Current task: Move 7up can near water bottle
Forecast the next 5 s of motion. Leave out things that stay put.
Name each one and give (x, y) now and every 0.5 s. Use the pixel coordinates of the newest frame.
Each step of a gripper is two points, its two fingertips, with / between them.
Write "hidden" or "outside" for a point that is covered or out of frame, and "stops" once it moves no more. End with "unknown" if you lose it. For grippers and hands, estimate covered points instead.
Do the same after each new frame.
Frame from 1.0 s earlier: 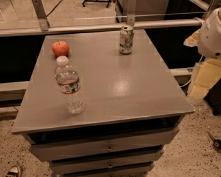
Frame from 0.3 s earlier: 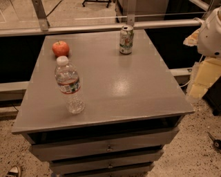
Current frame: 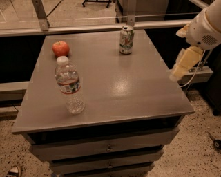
7up can: (126, 39) (126, 39) (126, 39) (126, 39) (126, 39) (126, 40) (125, 41) (122, 42) (120, 52) (112, 67) (102, 78)
robot gripper: (173, 78)/(177, 34) (160, 62)/(170, 26) (148, 52)/(162, 22) (138, 47)/(151, 22) (128, 46)/(138, 25) (123, 46)/(131, 28) (120, 43)/(124, 33) (117, 45)/(121, 33) (116, 56)/(119, 41) (109, 73)/(110, 55) (100, 85)/(100, 65)

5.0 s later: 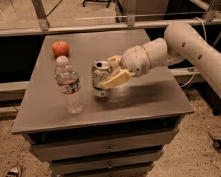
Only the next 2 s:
7up can: (102, 78) (97, 84) (94, 91) (92, 92) (92, 92)
robot gripper: (100, 85)/(100, 65) (96, 92)/(95, 70) (94, 100)/(91, 76) (100, 103)/(90, 72) (112, 105)/(95, 62)

